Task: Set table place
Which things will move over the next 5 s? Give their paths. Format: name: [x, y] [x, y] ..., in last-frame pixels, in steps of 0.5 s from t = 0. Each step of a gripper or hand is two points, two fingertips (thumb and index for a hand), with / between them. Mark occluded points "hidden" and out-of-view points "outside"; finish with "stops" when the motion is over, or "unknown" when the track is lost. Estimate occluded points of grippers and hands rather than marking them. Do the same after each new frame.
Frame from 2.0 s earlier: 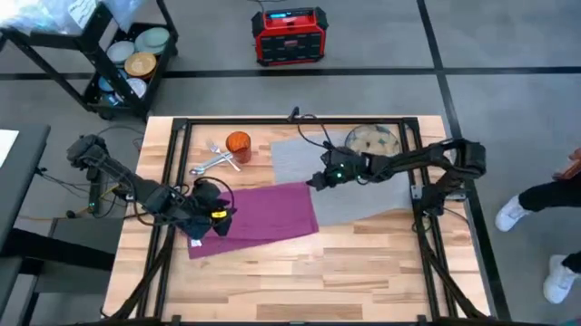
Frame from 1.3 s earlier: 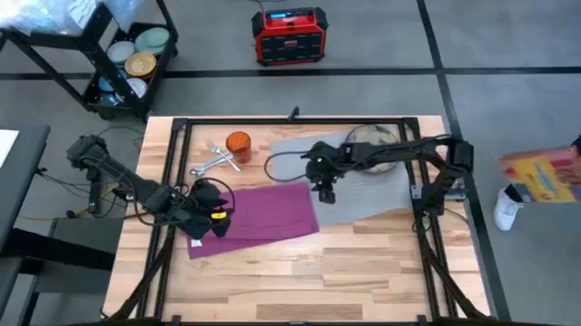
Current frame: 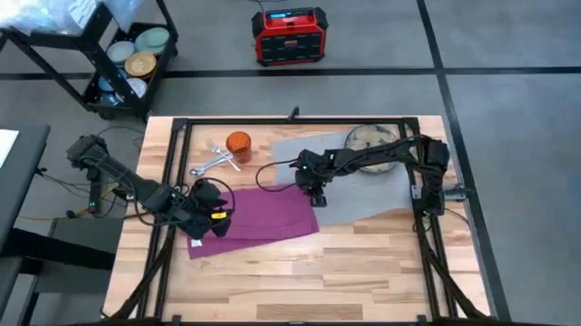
purple cloth napkin: [251, 218] [254, 214] [259, 206] [262, 203] [263, 202] [272, 200] [281, 197] [281, 197] [285, 201] [290, 209] [291, 210]
left gripper: [226, 216]/[222, 219] [226, 216]/[222, 219] [226, 216]/[222, 219] [226, 217]/[223, 221] [227, 220]/[224, 225] [241, 230]/[236, 235] [256, 235]/[252, 241] [257, 221]/[253, 227] [251, 206]/[247, 212] [248, 209]/[245, 214] [249, 219]/[245, 223]
right gripper: [304, 190]/[308, 193] [303, 179]/[307, 182] [305, 162]/[309, 166] [307, 157]/[311, 161] [308, 157]/[311, 160] [310, 150]/[313, 154] [310, 149]/[313, 152] [309, 163]/[313, 167] [320, 183]/[324, 187] [316, 202]/[321, 205] [290, 206]/[294, 208]
hand on the left: outside outside outside outside outside outside outside [452, 17]/[443, 25] [344, 21]/[337, 25] [239, 4]/[233, 6] outside

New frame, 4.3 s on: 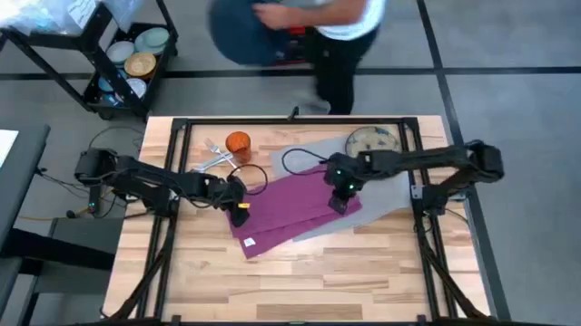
left gripper: [250, 205]/[246, 210] [248, 215]/[244, 220] [251, 220]/[247, 225] [252, 212]/[249, 217] [255, 207]/[252, 211] [257, 204]/[253, 208] [257, 203]/[253, 207] [257, 203]/[253, 208] [257, 204]/[253, 208] [258, 208]/[254, 212] [260, 215]/[256, 219]
right gripper: [332, 197]/[337, 199] [297, 207]/[301, 210] [282, 205]/[287, 207] [281, 209]/[285, 212] [291, 232]/[296, 234] [289, 232]/[294, 234] [281, 224]/[286, 227] [279, 230]/[284, 233] [277, 237]/[281, 239] [277, 240]/[281, 243] [278, 243]/[282, 245]
hand on the left: [261, 5]/[253, 9] [218, 2]/[212, 4] outside outside outside outside [153, 42]/[158, 49] outside outside outside outside

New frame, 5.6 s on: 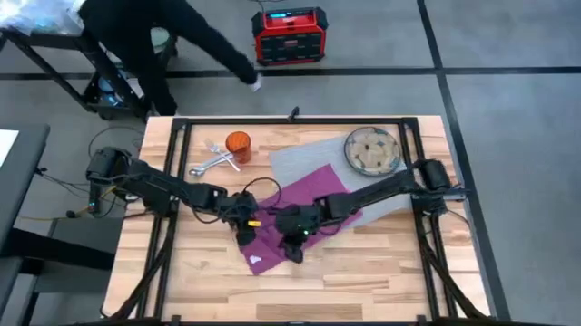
purple cloth napkin: [294, 217] [294, 218] [293, 218] [292, 222] [291, 225] [288, 233] [281, 247] [274, 254] stops
left gripper: [261, 223]/[259, 226] [261, 224]/[258, 227] [261, 224]/[258, 228] [244, 231]/[241, 234] [238, 234]/[235, 237] [244, 240]/[241, 244] [245, 249]/[241, 254] [256, 248]/[253, 253] [254, 234]/[251, 238] [276, 182]/[272, 188] [273, 168]/[269, 178]
right gripper: [279, 245]/[283, 248] [279, 231]/[284, 233] [280, 216]/[284, 218] [279, 212]/[284, 214] [284, 214]/[289, 217] [302, 231]/[307, 234] [313, 250]/[318, 252] [306, 250]/[311, 253] [301, 233]/[306, 236] [305, 218]/[310, 221] [317, 229]/[321, 234]

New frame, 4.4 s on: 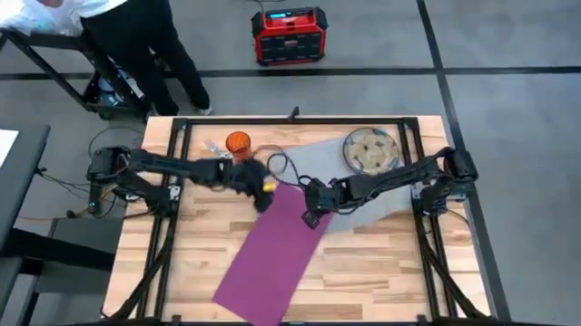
left gripper: [277, 186]/[273, 191] [271, 167]/[267, 177] [283, 173]/[277, 184] [290, 171]/[281, 185] stops
right gripper: [302, 215]/[308, 218] [315, 229]/[320, 234] [323, 230]/[328, 234] [326, 238]/[331, 243] stops
hand on the left: outside outside outside outside outside outside [227, 50]/[233, 57] [169, 41]/[166, 47] [218, 34]/[213, 54] [310, 48]/[303, 66] [415, 72]/[406, 85]

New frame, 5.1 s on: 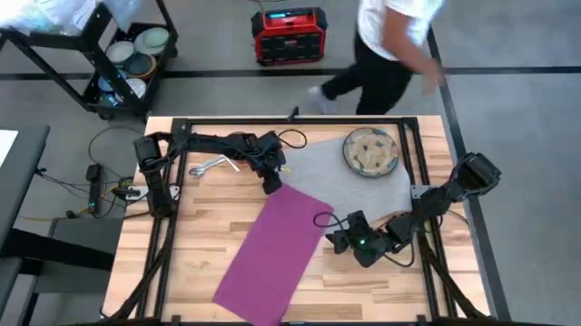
purple cloth napkin: [273, 255] [271, 254] [271, 253] [270, 252] [270, 251] [270, 250] [270, 249] [269, 248] [269, 246] [268, 246] [270, 239]
left gripper: [290, 170]/[281, 184] [285, 168]/[278, 179] [286, 171]/[277, 180] [285, 172]/[276, 180] [283, 173]/[275, 180] [282, 171]/[275, 178] [281, 168]/[276, 176] [281, 167]/[276, 174] [279, 166]/[274, 172] [278, 166]/[271, 172] [263, 164]/[258, 169]
right gripper: [325, 235]/[330, 240] [321, 222]/[326, 226] [320, 206]/[323, 210] [318, 196]/[323, 197] [317, 187]/[323, 184] [310, 182]/[316, 176] [297, 188]/[302, 180] [296, 202]/[301, 194] [308, 213]/[312, 207] [307, 206]/[310, 203] [309, 202]/[312, 199]
hand on the left: [443, 76]/[434, 91] [488, 106]/[494, 111] [464, 124]/[471, 136] outside outside outside outside outside outside outside outside

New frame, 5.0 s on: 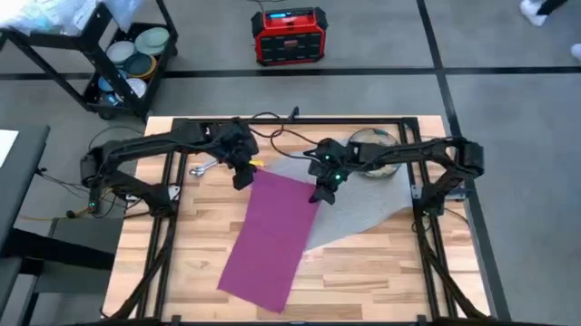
purple cloth napkin: [270, 239] [266, 254] [263, 264] [259, 274] [259, 277] [260, 279] [260, 279] [260, 279] [261, 278] [265, 274] [266, 273]
left gripper: [263, 164]/[258, 169] [255, 196]/[251, 201] [245, 226]/[242, 231] [235, 257]/[232, 261] [228, 270]/[224, 273] [220, 277]/[217, 280] [236, 264]/[232, 268] [258, 242]/[253, 246] [263, 239]/[259, 244] [261, 247]/[257, 251] [267, 238]/[262, 243]
right gripper: [309, 202]/[312, 199] [300, 229]/[304, 226] [287, 259]/[291, 256] [274, 289]/[278, 286] [273, 304]/[277, 300] [275, 314]/[278, 310] [277, 305]/[281, 301] [278, 280]/[282, 277] [282, 264]/[287, 261] [299, 253]/[303, 248] [320, 267]/[325, 262]

